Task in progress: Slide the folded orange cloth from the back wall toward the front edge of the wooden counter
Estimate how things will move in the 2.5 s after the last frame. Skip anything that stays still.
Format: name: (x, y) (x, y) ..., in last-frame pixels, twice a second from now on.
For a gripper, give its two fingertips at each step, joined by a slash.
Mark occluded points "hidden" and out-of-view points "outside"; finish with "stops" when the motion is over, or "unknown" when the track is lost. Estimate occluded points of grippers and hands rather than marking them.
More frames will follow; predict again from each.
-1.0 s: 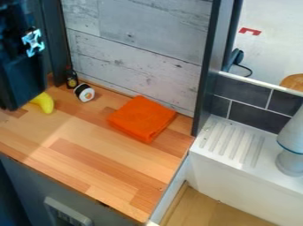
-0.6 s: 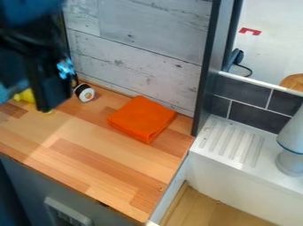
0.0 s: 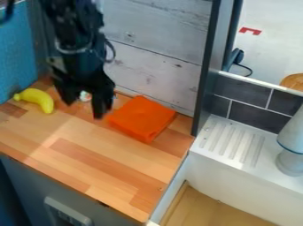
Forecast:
folded orange cloth: (142, 118) (142, 118) (142, 118) (142, 119) (131, 132) (119, 149)
black robot gripper: (68, 105)/(98, 118) (99, 111)/(126, 119) (113, 108)/(139, 114) (120, 119)/(144, 125) (107, 135)/(132, 143) (82, 158)/(112, 165)

